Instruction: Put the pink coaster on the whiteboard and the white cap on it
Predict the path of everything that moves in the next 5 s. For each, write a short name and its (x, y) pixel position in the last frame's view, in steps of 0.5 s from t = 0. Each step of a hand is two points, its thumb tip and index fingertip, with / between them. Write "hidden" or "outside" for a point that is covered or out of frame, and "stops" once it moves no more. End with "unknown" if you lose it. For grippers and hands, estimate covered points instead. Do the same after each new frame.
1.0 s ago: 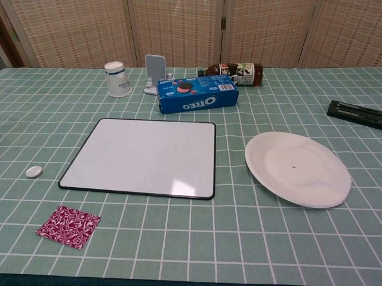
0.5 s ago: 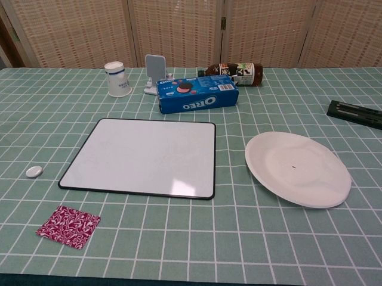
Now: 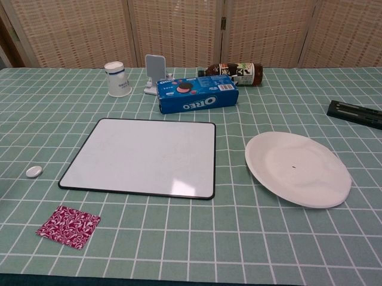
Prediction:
pink patterned coaster: (69, 226) (69, 226) (69, 226) (69, 226) (69, 226) (69, 226) (68, 227) (68, 227) (68, 219) (82, 181) (108, 145)
left robot hand: outside (2, 181)/(52, 132) (19, 224)/(69, 187) (38, 238)/(84, 202) (46, 241)/(90, 206) (48, 242)/(91, 208) (49, 244)/(88, 210) (51, 243)/(86, 211) (52, 233)/(85, 203) (67, 192)/(96, 166) (95, 155)/(120, 133)

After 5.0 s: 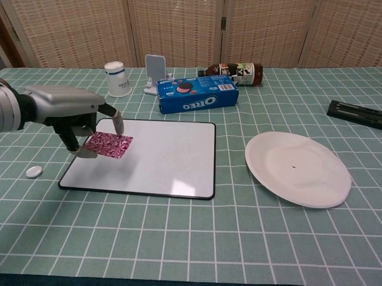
pink patterned coaster: (108, 145) (125, 157) stops
small white cap: (34, 172) (34, 172) (34, 172) (34, 172) (34, 172) (35, 172) (58, 155) (106, 145) (123, 152) (129, 156) (130, 157)
left robot hand: (95, 155)/(120, 133) (106, 152)/(132, 125) (41, 161)/(64, 140) (23, 178)/(43, 159) (28, 179)/(42, 165) (32, 180)/(42, 166) (54, 161)/(64, 148) (102, 153)/(113, 139) (119, 158)/(130, 146) (114, 147)/(131, 128) (36, 119)/(50, 97)

